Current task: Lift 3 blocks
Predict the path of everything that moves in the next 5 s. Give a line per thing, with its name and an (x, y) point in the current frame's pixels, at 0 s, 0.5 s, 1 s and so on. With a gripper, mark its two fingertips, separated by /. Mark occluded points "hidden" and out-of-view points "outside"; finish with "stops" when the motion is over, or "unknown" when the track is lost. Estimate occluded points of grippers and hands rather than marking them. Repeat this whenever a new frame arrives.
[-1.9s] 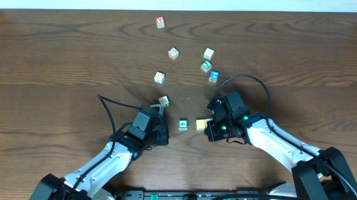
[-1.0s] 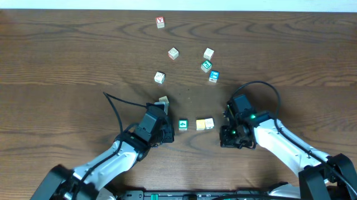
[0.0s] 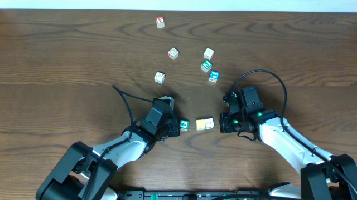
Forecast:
robot's left gripper: (178, 122)/(179, 122) (179, 123)/(180, 123) (175, 129)/(175, 129) (178, 134)/(178, 134) (183, 134)/(183, 134) (184, 131)/(185, 131) (192, 131)/(192, 131) (191, 146)/(191, 146) (170, 134)/(170, 134) (168, 125)/(169, 125) (176, 122)/(177, 122)

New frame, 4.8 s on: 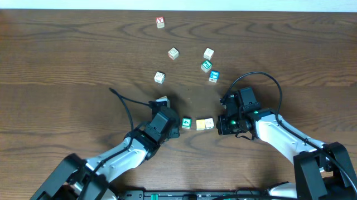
robot's left gripper: (172, 121)/(173, 121) (179, 124)/(180, 124) (182, 126)/(183, 126) (180, 125)/(181, 125) (180, 118)/(181, 118) (180, 120)/(181, 120) (184, 119)/(184, 119) (180, 125)/(181, 125) (184, 124)/(185, 124) (184, 126)/(185, 126) (184, 127)/(185, 127)

